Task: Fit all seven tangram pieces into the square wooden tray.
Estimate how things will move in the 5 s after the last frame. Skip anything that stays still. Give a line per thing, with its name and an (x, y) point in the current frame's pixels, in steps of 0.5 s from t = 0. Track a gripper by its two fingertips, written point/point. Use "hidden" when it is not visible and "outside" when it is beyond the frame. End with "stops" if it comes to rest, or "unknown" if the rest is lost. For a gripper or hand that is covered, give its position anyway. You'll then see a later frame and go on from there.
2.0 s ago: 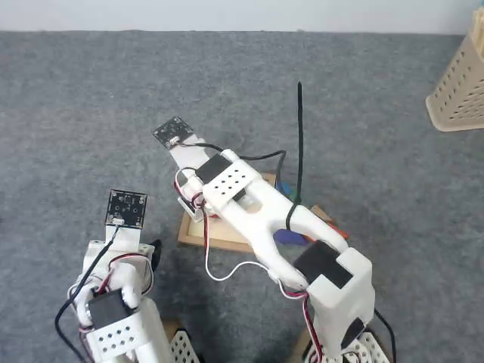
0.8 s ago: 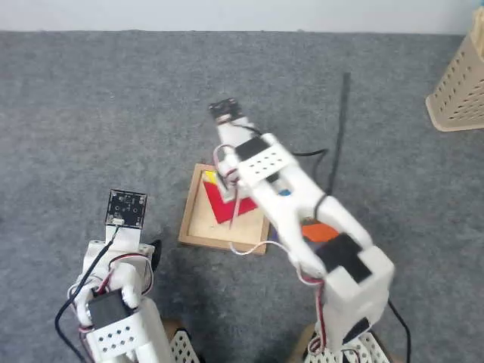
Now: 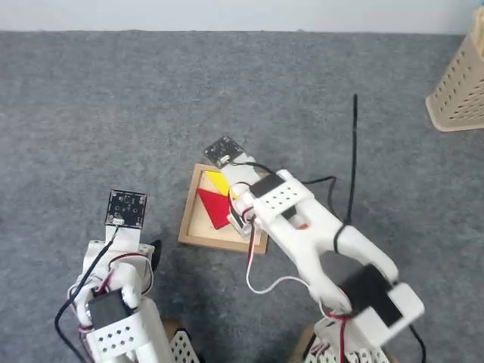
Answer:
square wooden tray: (227, 209) (227, 209) (227, 209) (227, 209) (227, 209) (230, 208) (240, 207) (246, 207) stops
large red triangle: (222, 207) (222, 189) (225, 191) (227, 196) (218, 202) (221, 203) (231, 202) (236, 202) (233, 214) (237, 223) hidden
large yellow triangle: (233, 186) (233, 186) (233, 186) (232, 186) (230, 188) (232, 188) (242, 187) (248, 186) stops
small brown triangle: hidden (317, 216) (317, 216) (317, 216) hidden hidden hidden hidden hidden hidden (332, 219)
green square: hidden hidden hidden (298, 206) (298, 206) hidden hidden (312, 206) stops
small blue triangle: hidden hidden hidden hidden (284, 190) hidden hidden hidden hidden hidden (301, 181)
purple triangle: hidden (285, 231) (285, 231) (285, 231) (285, 231) (287, 232) (294, 233) (299, 233) (299, 233) hidden (299, 233)
right gripper: (251, 220)/(258, 215) (249, 190)/(256, 186) (246, 181)/(254, 177) (241, 178)/(248, 174) (242, 193)/(250, 189) (260, 207)/(268, 204) (280, 200)/(287, 197) (268, 197)/(276, 194) (251, 197)/(258, 193) (253, 206)/(260, 203) (232, 231)/(238, 225)

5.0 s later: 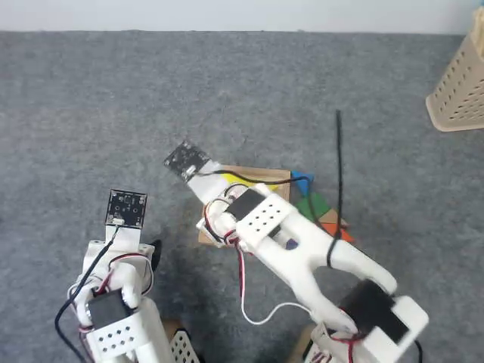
right gripper: (232, 231)/(238, 225) (222, 213)/(228, 207) (235, 207)/(242, 203) (252, 203)/(259, 199) (281, 201)/(288, 198) (278, 194)/(285, 191) (283, 193)/(291, 190) (306, 212)/(315, 202) (327, 237)/(338, 219) (324, 235)/(334, 218) (322, 229)/(332, 214)

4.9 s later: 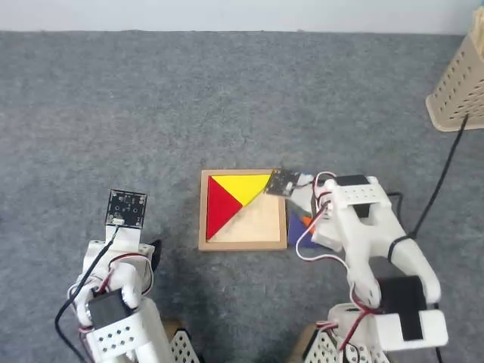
orange parallelogram: (324, 226) (329, 212) (310, 206) (275, 205) (269, 204) (269, 202) stops
right gripper: (321, 234)/(330, 217) (322, 213)/(337, 204) (301, 204)/(319, 198) (267, 204)/(284, 197) (261, 199)/(280, 192) (266, 192)/(285, 185) (272, 184)/(290, 178) (314, 181)/(331, 176) (323, 188)/(341, 181) (325, 192)/(343, 184) (331, 200)/(347, 188)

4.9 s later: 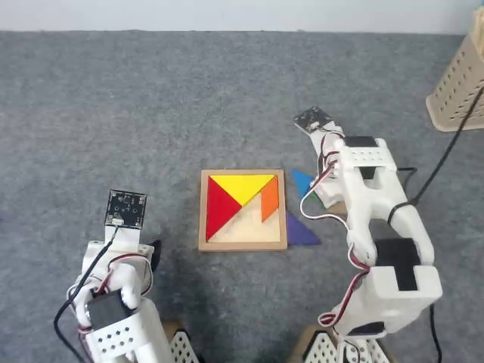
small brown triangle: (341, 207) (343, 210) (344, 212) hidden hidden hidden hidden (256, 211) (253, 217) hidden (255, 205)
right gripper: (330, 199)/(346, 188) (335, 204)/(349, 190) (340, 212)/(352, 197) (343, 221)/(352, 207) (334, 215)/(345, 204) (324, 208)/(338, 201) (285, 207)/(300, 201) (248, 208)/(264, 203) (246, 207)/(264, 202) (251, 214)/(264, 207) (257, 209)/(266, 204)

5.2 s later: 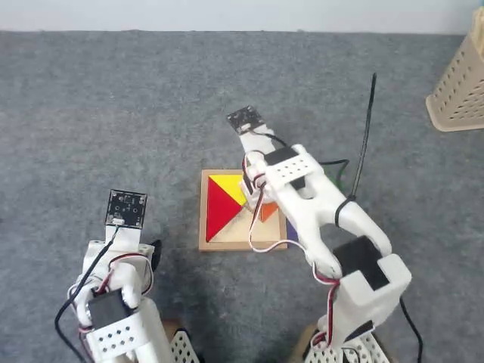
right gripper: (259, 203)/(268, 198) (276, 192)/(286, 187) (327, 199)/(344, 190) (323, 200)/(341, 185) (318, 197)/(338, 181) (301, 197)/(324, 184) (256, 226)/(277, 210) (243, 231)/(262, 213) stops

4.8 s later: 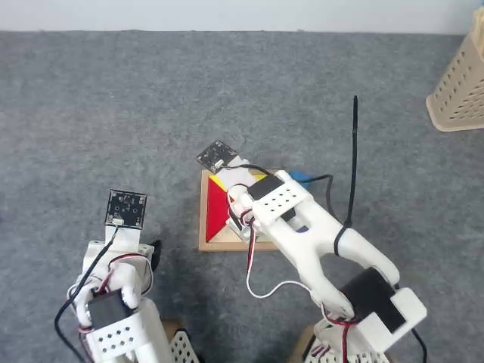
right gripper: (241, 231)/(263, 212) (246, 232)/(265, 216) (250, 232)/(265, 219) (252, 230)/(265, 219) (254, 229)/(265, 219) (255, 228)/(265, 219) (255, 229)/(264, 222) (261, 221)/(270, 214) (301, 200)/(315, 196) (305, 194)/(321, 189) (300, 191)/(316, 183)

